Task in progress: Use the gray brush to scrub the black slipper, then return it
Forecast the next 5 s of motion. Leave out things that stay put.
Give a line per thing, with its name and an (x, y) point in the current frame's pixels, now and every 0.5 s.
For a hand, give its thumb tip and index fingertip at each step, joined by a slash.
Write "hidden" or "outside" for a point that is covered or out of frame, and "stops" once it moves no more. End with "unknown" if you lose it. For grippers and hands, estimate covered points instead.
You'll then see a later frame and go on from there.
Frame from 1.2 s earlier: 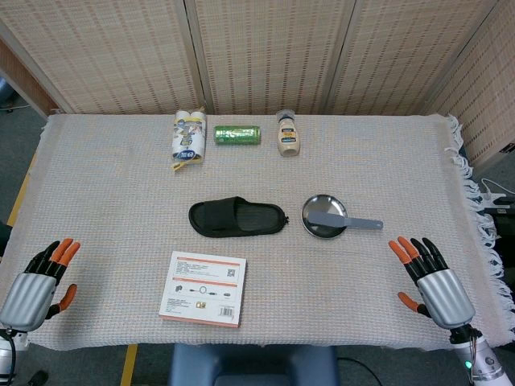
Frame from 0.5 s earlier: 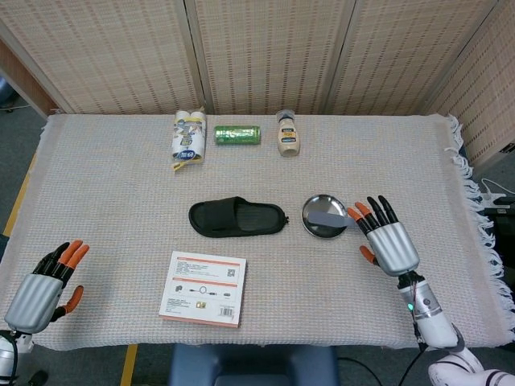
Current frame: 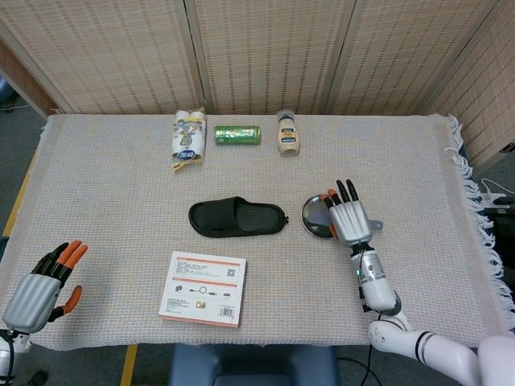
gray brush: (345, 221) (346, 220) (346, 220) (345, 221) (338, 220) (322, 209) (294, 208) (283, 211) (276, 215) (273, 216) (278, 212)
right robot hand: (331, 225)/(323, 196) (326, 228)/(320, 201) (324, 229)/(319, 205) (323, 229)/(318, 209) (316, 227)/(312, 208) (299, 221)/(292, 201) (267, 223)/(259, 205) (256, 226)/(248, 208) (249, 229)/(241, 211) (247, 231)/(239, 213) (251, 228)/(243, 211)

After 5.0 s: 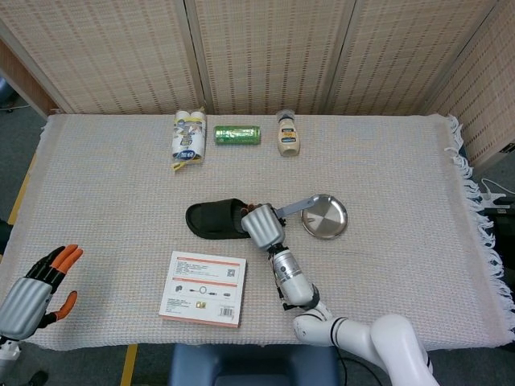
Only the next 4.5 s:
gray brush: (278, 212) (271, 216) (271, 215) (273, 213) (267, 216) (259, 221) (265, 215) (311, 202) (341, 202) (345, 211)
black slipper: (234, 220) (231, 221) (234, 222) (229, 226) (227, 228) (224, 231) stops
left robot hand: (75, 293)/(81, 250) (72, 291)/(78, 249) (72, 291)/(79, 249) (71, 292)/(76, 249) (68, 292)/(74, 250) (66, 293)/(71, 250) (65, 293)/(70, 250) (71, 296)/(77, 253) (77, 296)/(85, 254) (82, 295)/(90, 254)
right robot hand: (251, 228)/(243, 211) (246, 232)/(237, 215) (246, 231)/(237, 214) (248, 229)/(239, 211) (242, 234)/(233, 217) (233, 240)/(224, 224) (239, 234)/(231, 218) (285, 218)/(277, 201) (315, 216)/(308, 198) (318, 222)/(314, 198)

